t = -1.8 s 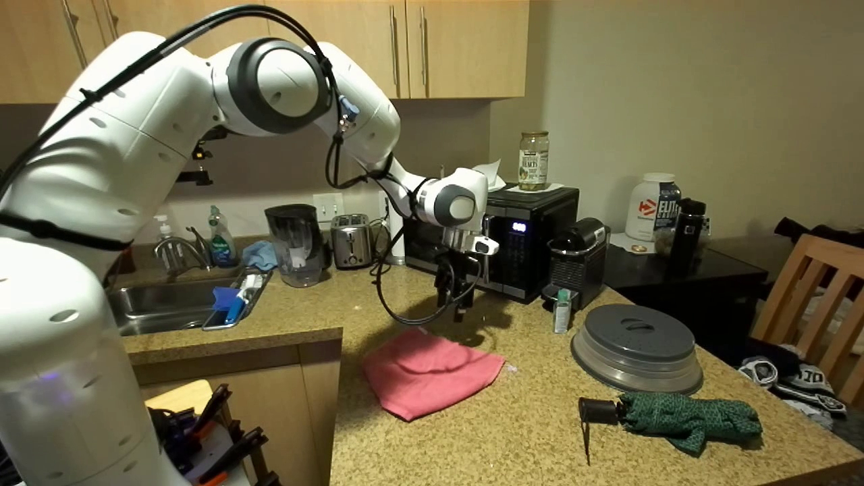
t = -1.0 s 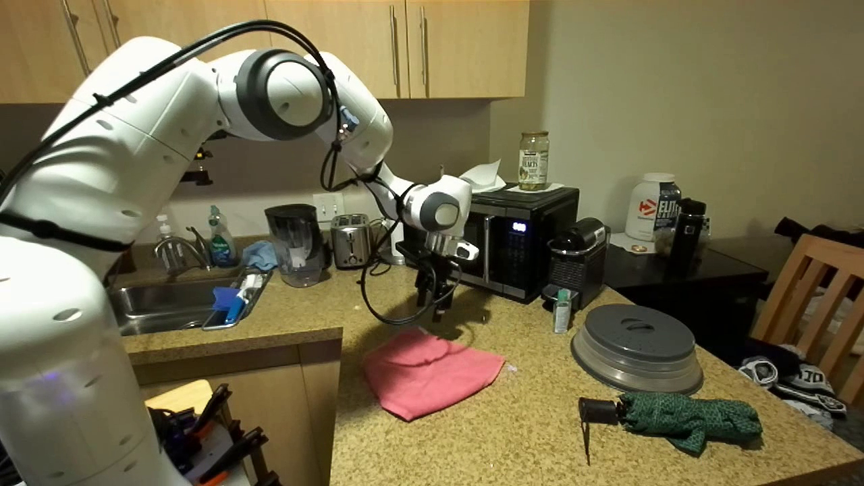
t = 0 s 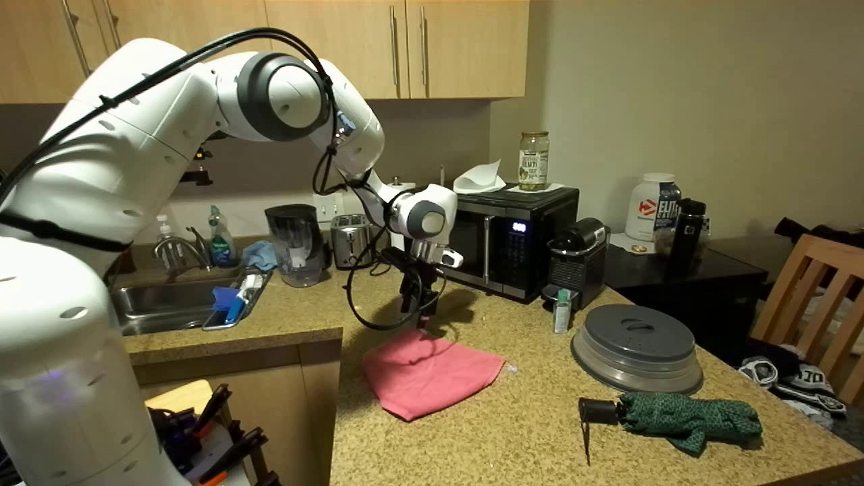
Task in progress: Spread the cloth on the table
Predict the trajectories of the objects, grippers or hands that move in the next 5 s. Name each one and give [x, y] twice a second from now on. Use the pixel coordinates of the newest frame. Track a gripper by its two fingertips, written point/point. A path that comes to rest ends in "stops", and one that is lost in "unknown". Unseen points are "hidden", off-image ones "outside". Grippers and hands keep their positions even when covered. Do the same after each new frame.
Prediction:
gripper: [420, 327]/[405, 313] [421, 331]/[407, 316] [426, 335]/[411, 320] [425, 340]/[411, 326] [424, 345]/[410, 330] [425, 344]/[409, 329] [424, 343]/[409, 328] [422, 334]/[409, 322] [417, 333]/[412, 328] [415, 330]/[414, 330] [420, 326]/[419, 325]

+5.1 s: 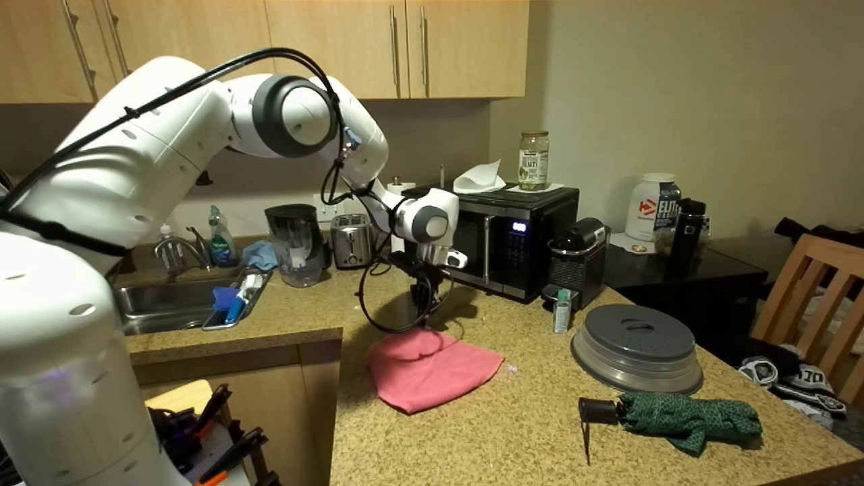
pink cloth: [429, 367] [434, 361] [437, 356] [442, 350] [447, 346] stops
gripper: [421, 326]/[420, 325] [430, 322]/[429, 321] [438, 319]/[437, 318] [447, 315]/[446, 315] [455, 313]/[454, 312] [459, 311]/[458, 310] [462, 312]/[455, 308] [463, 312]/[454, 308] [460, 311]/[444, 303] [452, 300]/[434, 292] [446, 295]/[428, 288]

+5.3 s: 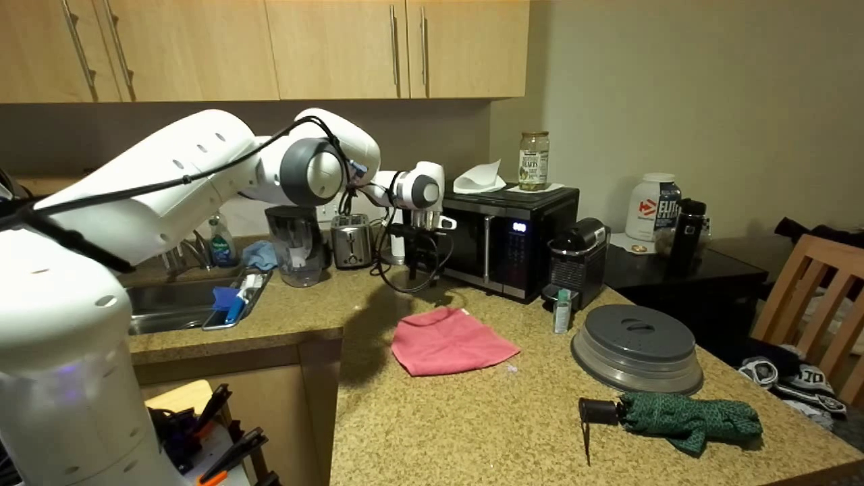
gripper: [433, 287]/[414, 280] [410, 281]/[391, 276] [404, 286]/[385, 280] [403, 286]/[384, 280] [402, 288]/[383, 282] [398, 293]/[380, 286] [399, 296]/[382, 286] [398, 298]/[381, 287] [383, 305]/[368, 292] [373, 318]/[361, 303] [370, 326]/[360, 311]

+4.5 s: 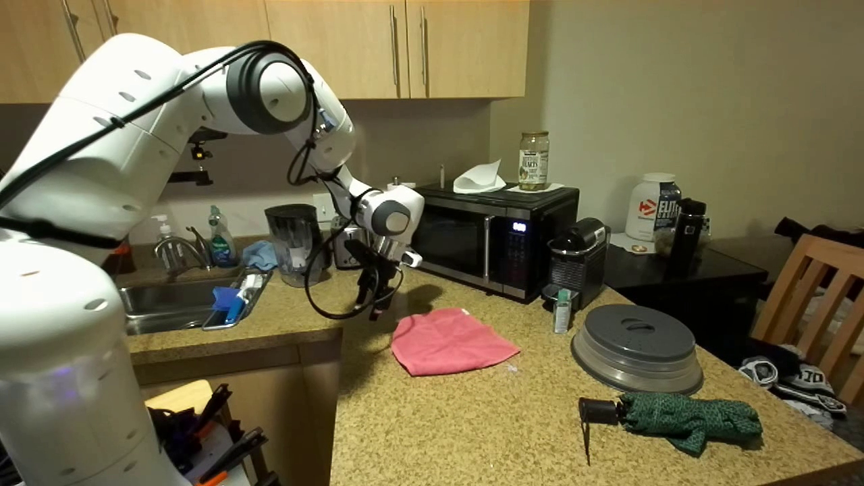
gripper: [372, 319]/[360, 304] [370, 326]/[360, 311] [374, 327]/[364, 313] [381, 330]/[374, 317] [385, 331]/[383, 316] [389, 333]/[390, 317] [390, 335]/[393, 319] [402, 336]/[406, 319] [415, 331]/[417, 316] [423, 330]/[424, 315] [434, 345]/[434, 329]

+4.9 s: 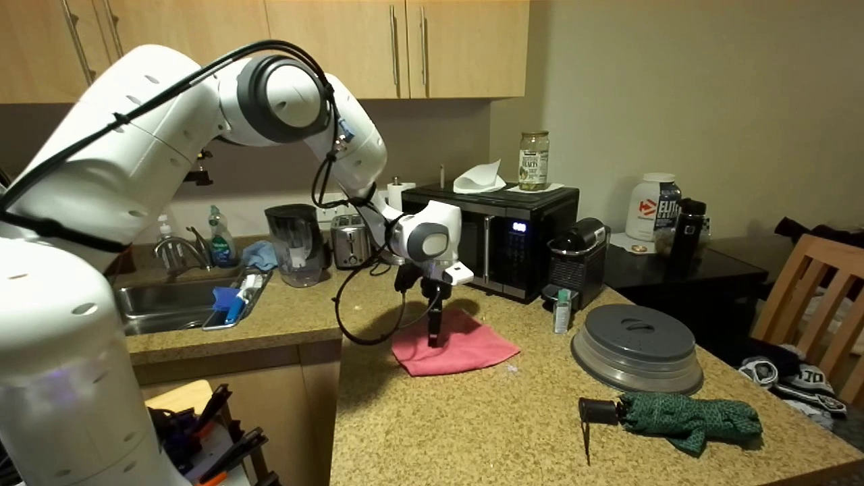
pink cloth: [450, 343] [455, 344] [465, 347] [475, 351] [477, 353] [473, 351] [459, 343] stops
gripper: [432, 344]/[432, 327] [437, 344]/[438, 328] [454, 350]/[455, 333] [461, 351]/[462, 335] [464, 357]/[467, 342] [461, 358]/[465, 343] [437, 336]/[439, 323] [417, 323]/[419, 309] [398, 316]/[401, 302] [380, 326]/[387, 310] [374, 343]/[389, 325]

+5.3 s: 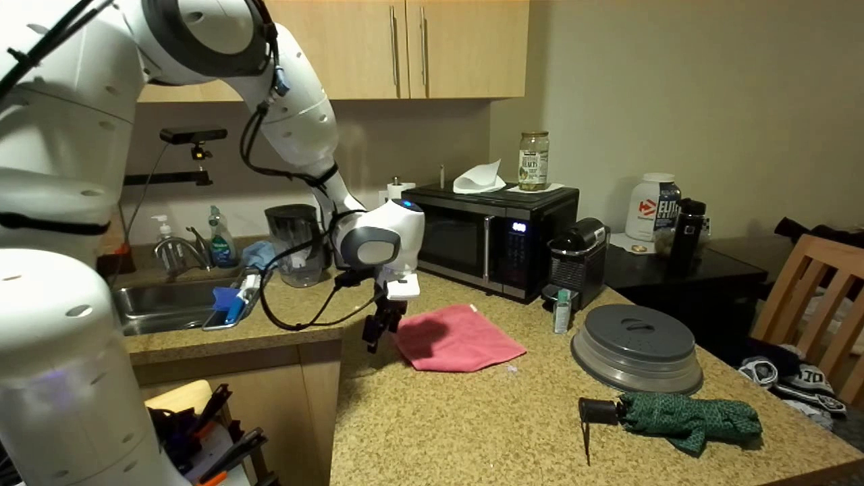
gripper: [372, 350]/[391, 332] [371, 357]/[397, 339] [379, 347]/[406, 329] [399, 342]/[415, 323] [425, 329]/[428, 312] [435, 336]/[425, 321] [442, 348]/[430, 334] [439, 343]/[426, 332] [449, 322]/[435, 312] [459, 328]/[447, 315] [463, 336]/[452, 321]

